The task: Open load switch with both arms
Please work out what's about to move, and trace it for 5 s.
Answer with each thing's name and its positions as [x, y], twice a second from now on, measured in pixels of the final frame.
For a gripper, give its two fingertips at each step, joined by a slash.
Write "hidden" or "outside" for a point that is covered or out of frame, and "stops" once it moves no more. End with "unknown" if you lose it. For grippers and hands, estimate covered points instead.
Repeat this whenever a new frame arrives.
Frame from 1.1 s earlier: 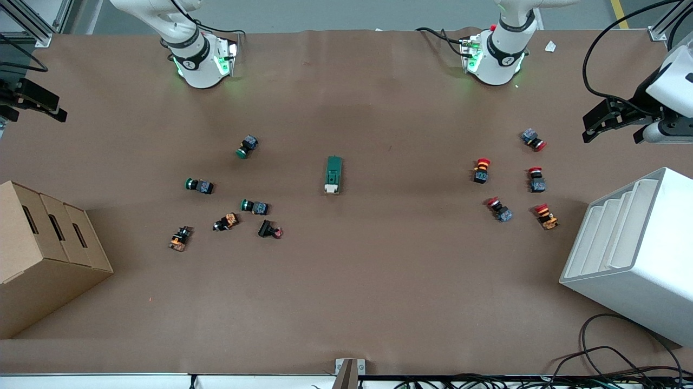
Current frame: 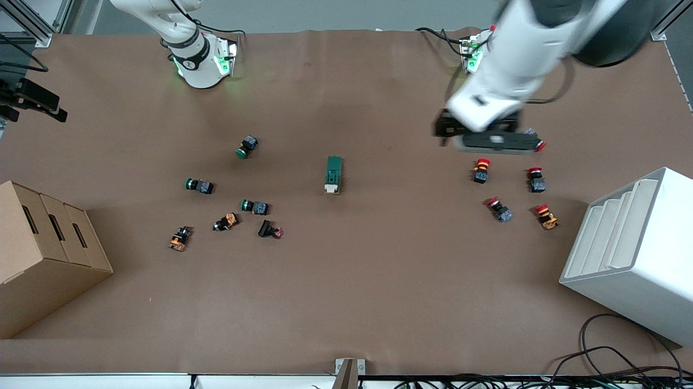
robot's left gripper: [444, 143]/[485, 146] [344, 148]/[376, 143] [317, 146]/[345, 141] [317, 152]/[343, 149] [320, 154]/[346, 155] [321, 160]/[347, 162] stops
robot's right gripper: [19, 118]/[64, 118] [20, 118]/[65, 118] [17, 118]/[62, 118] [33, 155]/[74, 157] [60, 171]/[96, 180] [157, 168]/[183, 192] [272, 176]/[284, 205] [310, 184]/[315, 211] [324, 172]/[329, 199] [326, 159]/[331, 187] [323, 145]/[329, 173]

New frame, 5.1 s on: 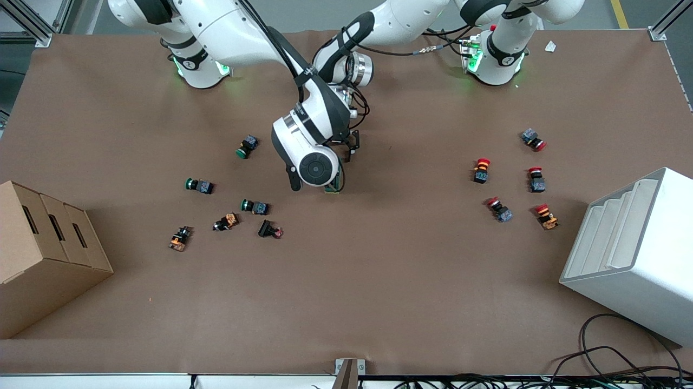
robot's left gripper: [323, 160]/[348, 162] [323, 160]/[348, 162] [323, 160]/[348, 162] [324, 161]/[349, 162] [315, 156]/[343, 154] [313, 152]/[344, 143] [387, 171]/[422, 154] [485, 185]/[526, 170] [570, 165]/[617, 160] [578, 144]/[624, 145] [567, 136]/[613, 137]
robot's right gripper: [323, 144]/[329, 172] [325, 139]/[331, 166] [312, 148]/[321, 176] [227, 172]/[252, 195] [129, 191]/[164, 202] [40, 188]/[80, 192] [33, 187]/[74, 190] [41, 175]/[84, 176] [37, 158]/[80, 159] [22, 129]/[67, 131] [13, 118]/[59, 119]

